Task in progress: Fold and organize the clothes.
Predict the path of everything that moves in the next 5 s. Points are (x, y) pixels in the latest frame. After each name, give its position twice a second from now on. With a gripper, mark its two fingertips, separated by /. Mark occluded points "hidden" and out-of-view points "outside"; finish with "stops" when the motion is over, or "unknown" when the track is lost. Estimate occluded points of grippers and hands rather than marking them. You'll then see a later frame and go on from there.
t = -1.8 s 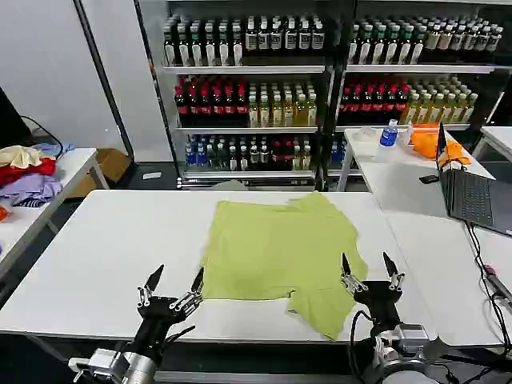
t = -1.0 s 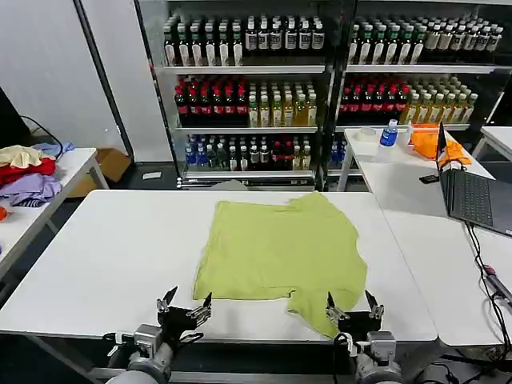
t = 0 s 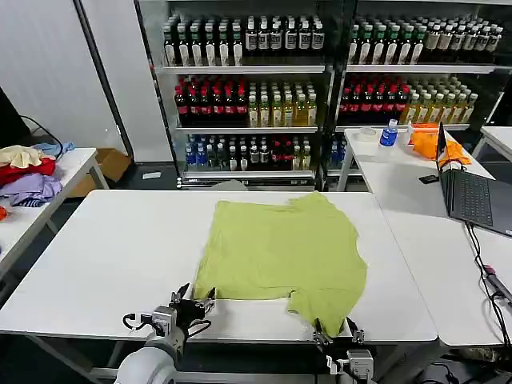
robot's left gripper: (202, 285)/(203, 285) (206, 290)/(207, 290) (207, 291)/(208, 291) (195, 288)/(196, 288) (196, 282)/(197, 282) (203, 270)/(204, 270) (195, 260)/(221, 264) (187, 260)/(213, 263) (186, 271)/(212, 274) (207, 276)/(207, 277) (209, 281)/(209, 281)
robot's right gripper: (331, 318)/(331, 318) (331, 320)/(331, 320) (342, 315)/(342, 315) (355, 298)/(355, 298) (348, 270)/(348, 270) (344, 248)/(344, 248) (325, 252)/(352, 243) (338, 261)/(365, 253) (345, 278)/(372, 274) (350, 283)/(350, 283) (348, 288)/(348, 288)

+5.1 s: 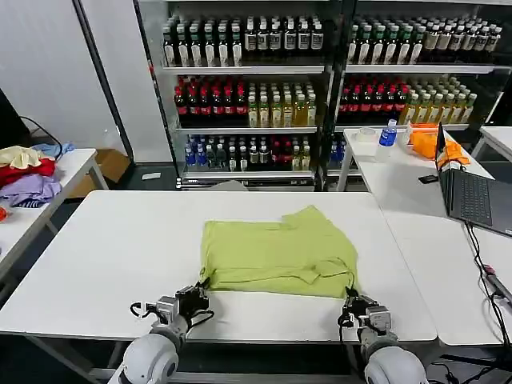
lime green T-shirt: (281, 256) (281, 269) (280, 281) (280, 281) (280, 281) (280, 281) (279, 281) (278, 282) (278, 282) (277, 284) (277, 287)
robot's left gripper: (208, 281)/(209, 281) (202, 293)/(203, 293) (184, 308)/(212, 314) (167, 291)/(197, 297) (167, 260)/(195, 264) (177, 243)/(201, 246) (192, 240)/(211, 243) (205, 247)/(206, 247) (206, 247)/(207, 247) (203, 241)/(204, 241) (202, 254)/(203, 254)
robot's right gripper: (348, 289)/(348, 289) (357, 299)/(357, 299) (346, 304)/(376, 299) (345, 281)/(374, 277) (322, 244)/(348, 241) (308, 223)/(332, 221) (299, 222)/(320, 221) (307, 226)/(307, 226) (309, 224)/(309, 224) (317, 216)/(317, 216) (332, 226)/(332, 226)

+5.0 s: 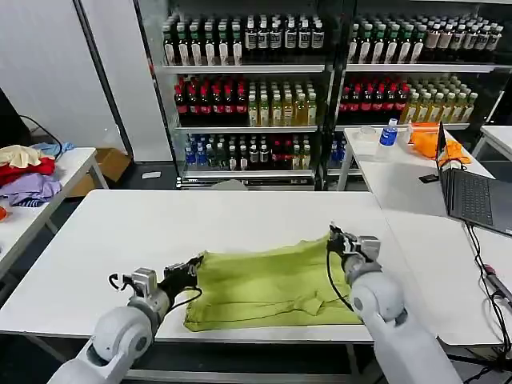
lime green T-shirt: (277, 287) (278, 292) (279, 297) (279, 300) (279, 300) (280, 300) (280, 300) (257, 297) (231, 292) (212, 286) (230, 289)
robot's left gripper: (202, 254)/(203, 254) (201, 273)/(202, 274) (201, 290)/(202, 290) (187, 289)/(213, 294) (183, 286)/(211, 289) (205, 292)/(206, 292) (207, 298)/(208, 298) (189, 290)/(190, 289) (129, 258)/(130, 258) (157, 241)/(157, 241) (205, 245)/(206, 245)
robot's right gripper: (332, 226)/(332, 226) (345, 245)/(345, 245) (354, 260)/(354, 260) (333, 271)/(361, 269) (338, 274)/(368, 272) (344, 277)/(375, 275) (347, 277)/(378, 275) (349, 272)/(380, 270) (350, 264)/(382, 262) (349, 265)/(381, 263) (349, 269)/(381, 267)

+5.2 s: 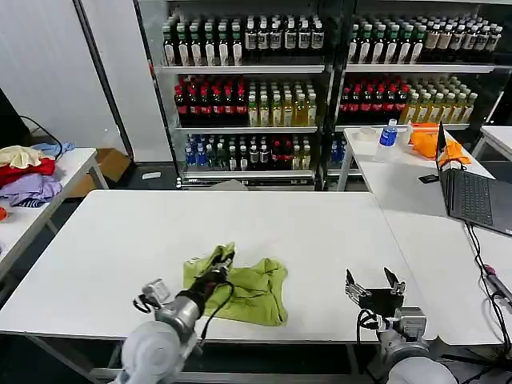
lime green T-shirt: (238, 290) (242, 292) (240, 292) (240, 292) (240, 292) (241, 292) (245, 292) (231, 286) (153, 255) (100, 244) (134, 253)
robot's left gripper: (224, 251)/(224, 250) (244, 264)/(267, 260) (251, 245)/(277, 245) (217, 241)/(244, 242) (199, 265)/(223, 262) (196, 282)/(217, 275) (211, 279)/(212, 279) (212, 278)/(212, 277) (156, 243)/(156, 243) (87, 206)/(89, 206) (147, 240)/(148, 241)
robot's right gripper: (350, 270)/(381, 268) (349, 269)/(380, 267) (344, 269)/(375, 266) (341, 268)/(371, 265) (346, 267)/(377, 265) (348, 265)/(378, 263) (349, 265)/(380, 263) (350, 266)/(381, 263) (352, 261)/(383, 259) (348, 259)/(379, 258) (353, 264)/(385, 262)

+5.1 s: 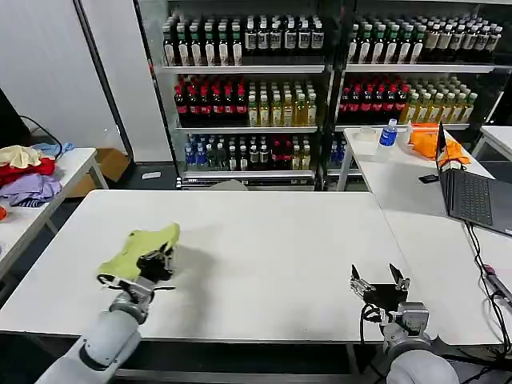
lime green T-shirt: (141, 254) (182, 257) (197, 257) (208, 258) (206, 258) (206, 258) (208, 257) (214, 256) (235, 247) (259, 237) (264, 235)
robot's left gripper: (160, 242)/(161, 242) (208, 252)/(210, 253) (238, 241)/(262, 250) (198, 227)/(225, 227) (148, 237)/(176, 233) (133, 244)/(161, 238) (130, 247)/(159, 242) (129, 249)/(158, 244) (134, 250)/(163, 245) (142, 249)/(170, 244) (149, 249)/(176, 244)
robot's right gripper: (354, 264)/(385, 263) (356, 264)/(388, 263) (346, 261)/(377, 259) (302, 250)/(329, 250) (249, 239)/(273, 242) (246, 247)/(246, 247) (251, 249)/(251, 249) (257, 244)/(257, 244) (261, 225)/(261, 225) (300, 214)/(300, 214) (304, 204)/(327, 201)

